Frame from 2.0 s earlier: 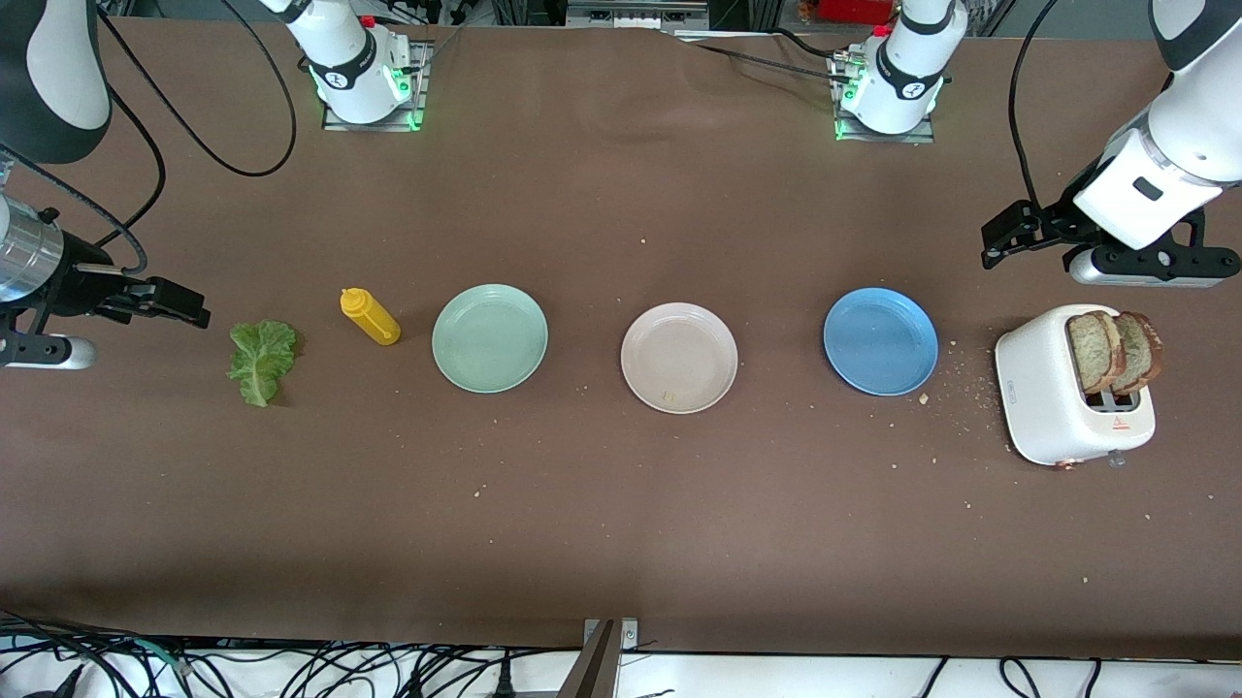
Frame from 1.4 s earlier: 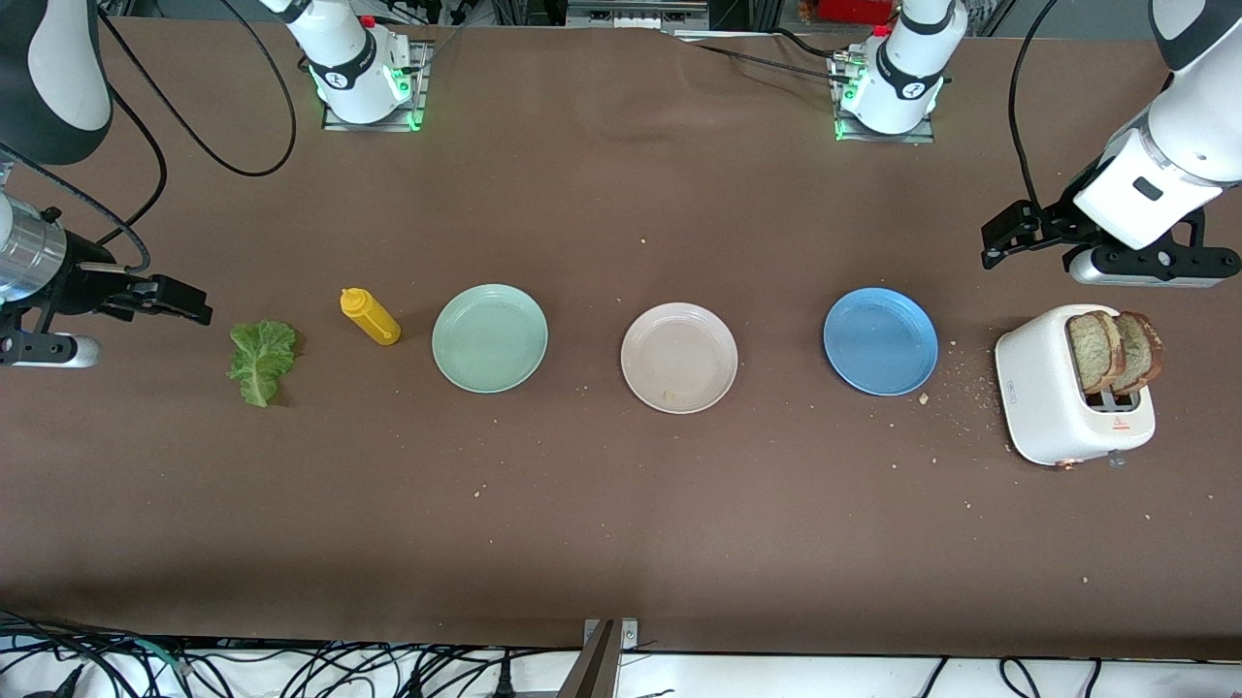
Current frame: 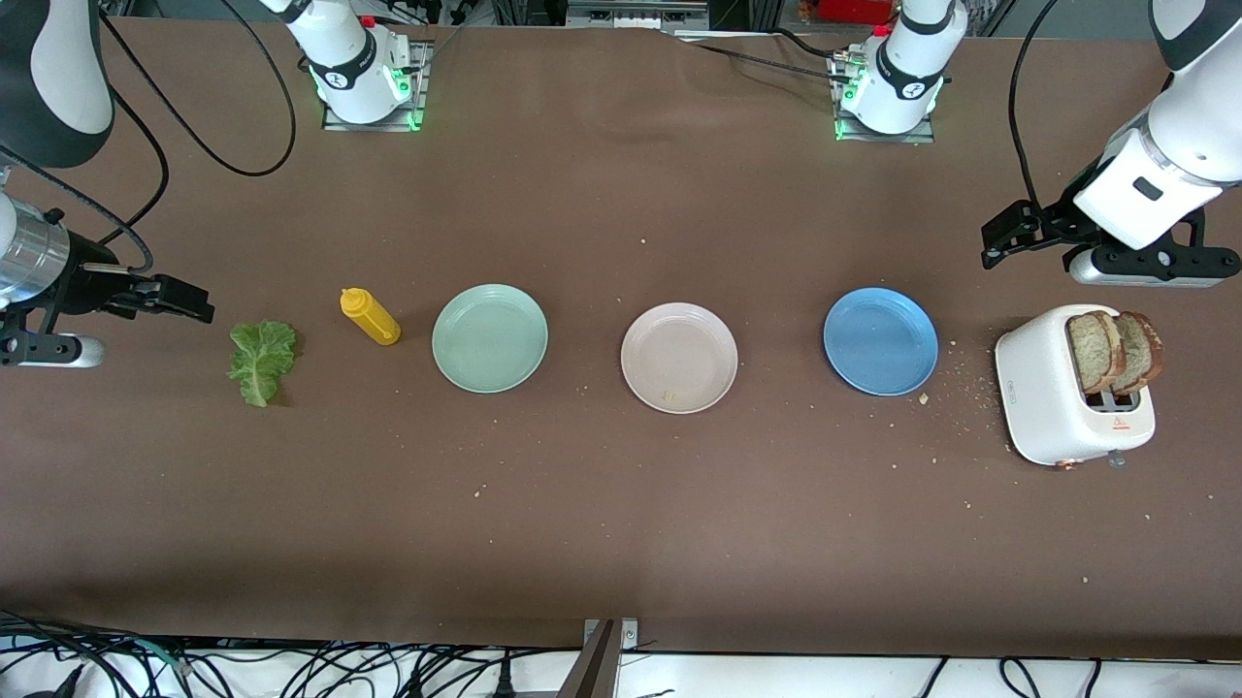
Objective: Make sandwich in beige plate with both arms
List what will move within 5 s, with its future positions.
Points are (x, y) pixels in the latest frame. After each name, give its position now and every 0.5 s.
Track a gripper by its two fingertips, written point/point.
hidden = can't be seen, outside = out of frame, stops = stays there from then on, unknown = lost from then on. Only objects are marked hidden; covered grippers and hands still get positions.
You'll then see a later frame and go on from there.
robot's left gripper: (986, 261)/(1061, 264) (986, 261)/(1061, 264) (986, 261)/(1061, 264) (987, 261)/(1062, 264) (987, 261)/(1062, 264) (987, 261)/(1062, 264) (987, 261)/(1062, 264) (1029, 314)/(1101, 310) (1072, 357)/(1141, 351) (1071, 354)/(1141, 349) (1063, 346)/(1117, 341)

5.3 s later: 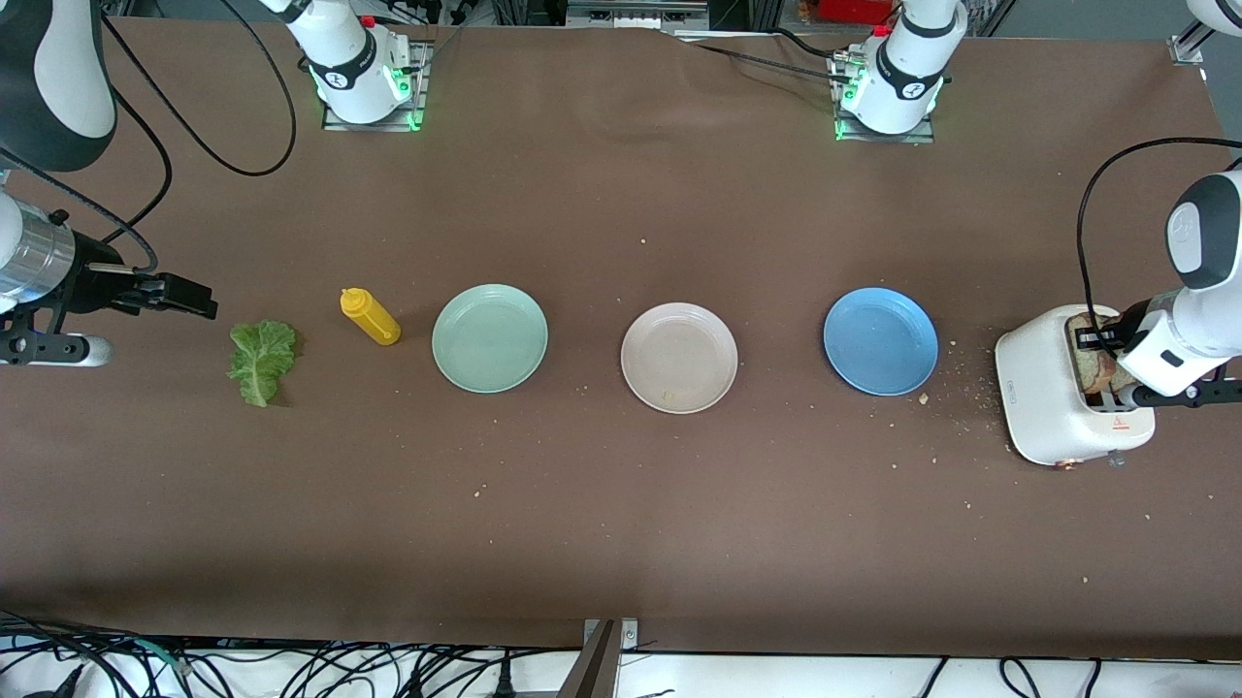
slice of brown bread: (1094, 353) (1120, 331) (1040, 292) (872, 291) (756, 316) (689, 351) stops
robot's left gripper: (1081, 344)/(1102, 342) (1135, 319)/(1142, 319) (1073, 252)/(1080, 253) (891, 261)/(896, 263) (758, 303)/(762, 304) (712, 342)/(714, 343) (698, 353)/(700, 355) (702, 352)/(704, 354) (706, 351)/(708, 353) (701, 340)/(709, 348) (708, 336)/(731, 362)

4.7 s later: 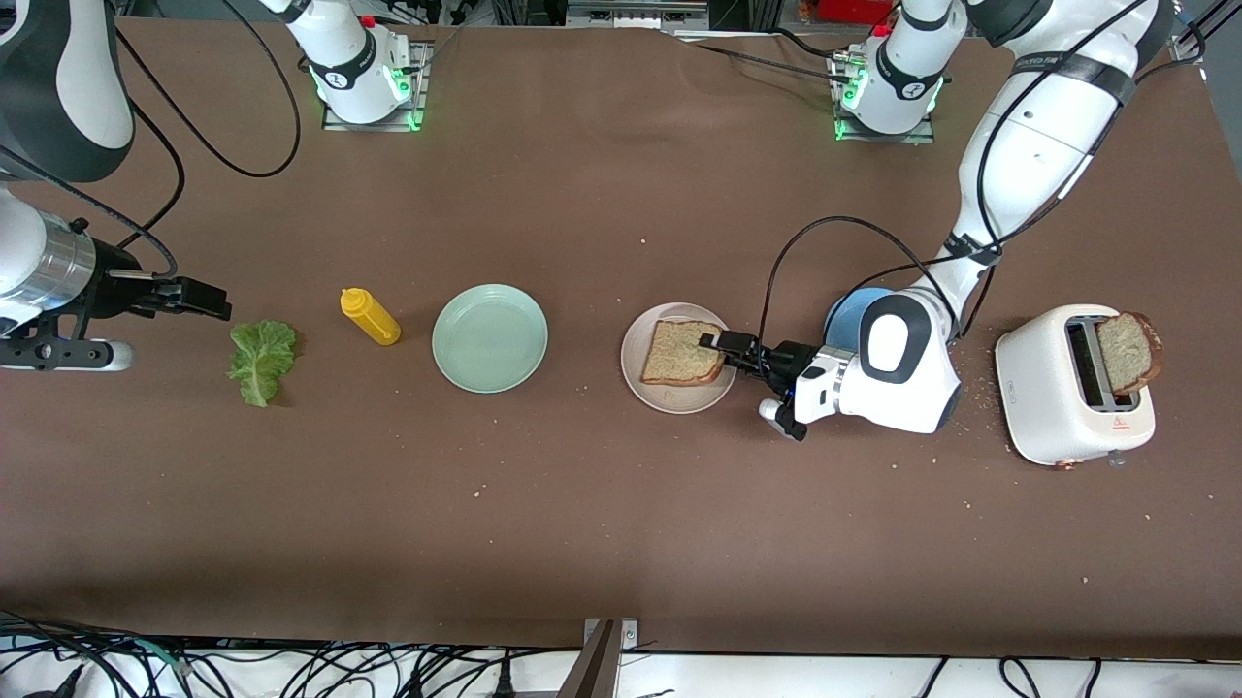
robot's left gripper: (701, 339)/(716, 355) (719, 332)/(744, 362) (765, 324)/(805, 354) (879, 293)/(941, 321) (961, 258)/(1040, 280) (969, 240)/(1047, 258) stops
robot's right gripper: (157, 311)/(225, 313) (157, 311)/(225, 313) (161, 316)/(229, 309) (171, 327)/(232, 295) (188, 333)/(228, 280) (247, 320)/(258, 262) (310, 335)/(311, 280) (333, 337)/(331, 286) (354, 335)/(351, 285) (371, 337)/(367, 287) (381, 330)/(379, 304)

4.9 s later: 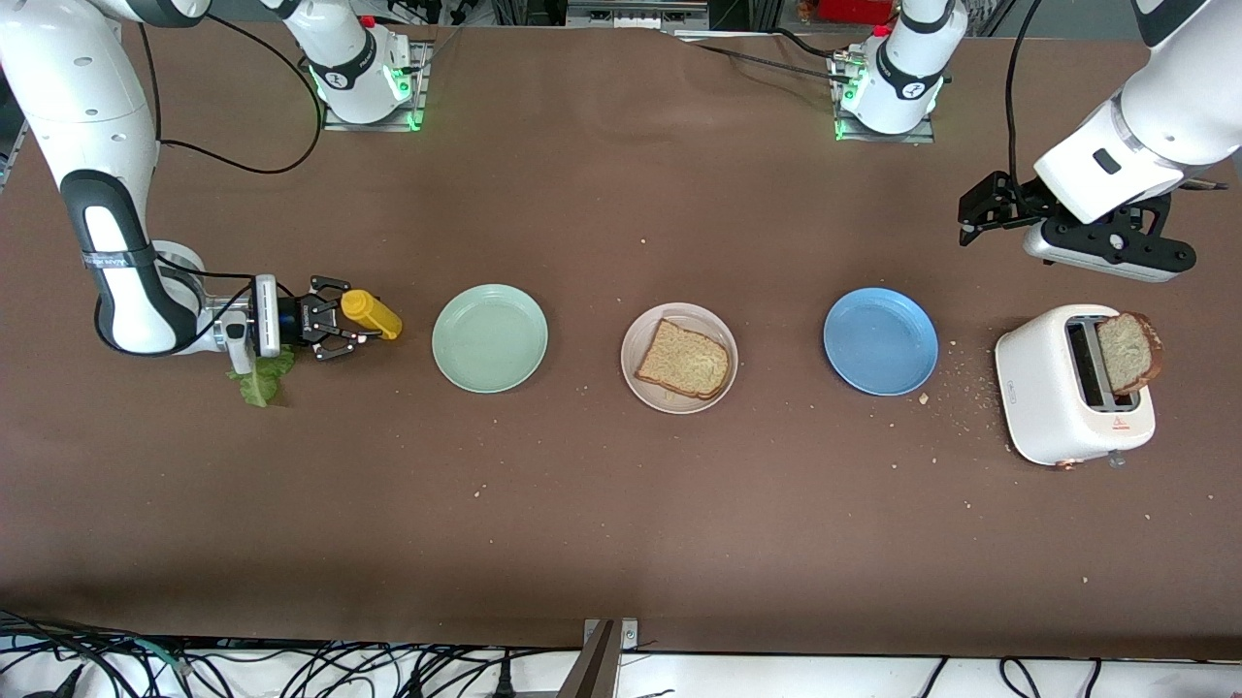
yellow mustard bottle: (371, 314) (359, 350) (378, 378) (458, 387) (505, 379) (537, 364) (568, 348) (593, 337) (591, 334) (527, 351) (438, 362)
robot's right gripper: (382, 329)/(380, 298) (367, 355)/(366, 337) (385, 380)/(385, 371) (439, 387)/(442, 378) (500, 371)/(503, 363) (538, 364)/(539, 358) (560, 351)/(560, 346) (585, 338)/(585, 335) (593, 336)/(593, 333) (540, 355)/(543, 348) (416, 366)/(421, 357)

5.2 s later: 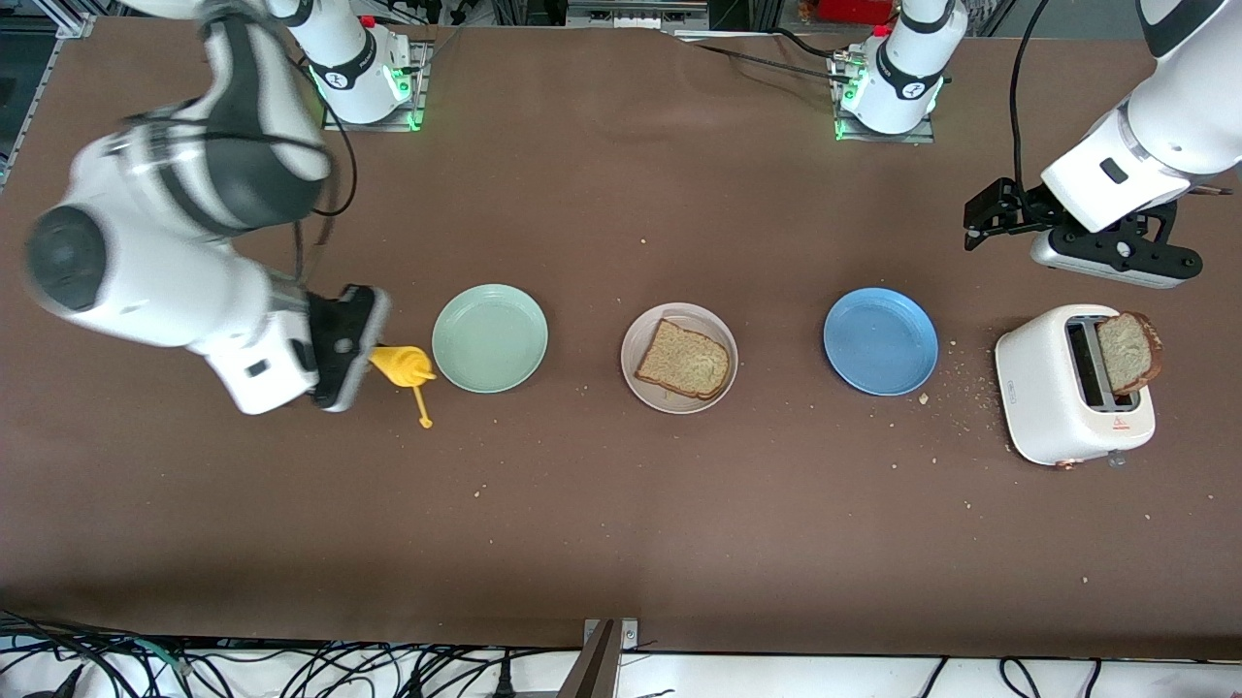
yellow mustard bottle: (394, 364) (306, 331) (319, 318) (338, 306) (350, 299) stops
robot's right gripper: (379, 359)/(383, 350) (310, 331)/(310, 321) (343, 297)/(342, 288) (352, 295)/(350, 288) (363, 304)/(362, 296) (365, 314)/(362, 293) (333, 349)/(329, 299) (242, 366)/(242, 311) (128, 361)/(150, 306) (65, 348)/(121, 312) (139, 373)/(196, 351)

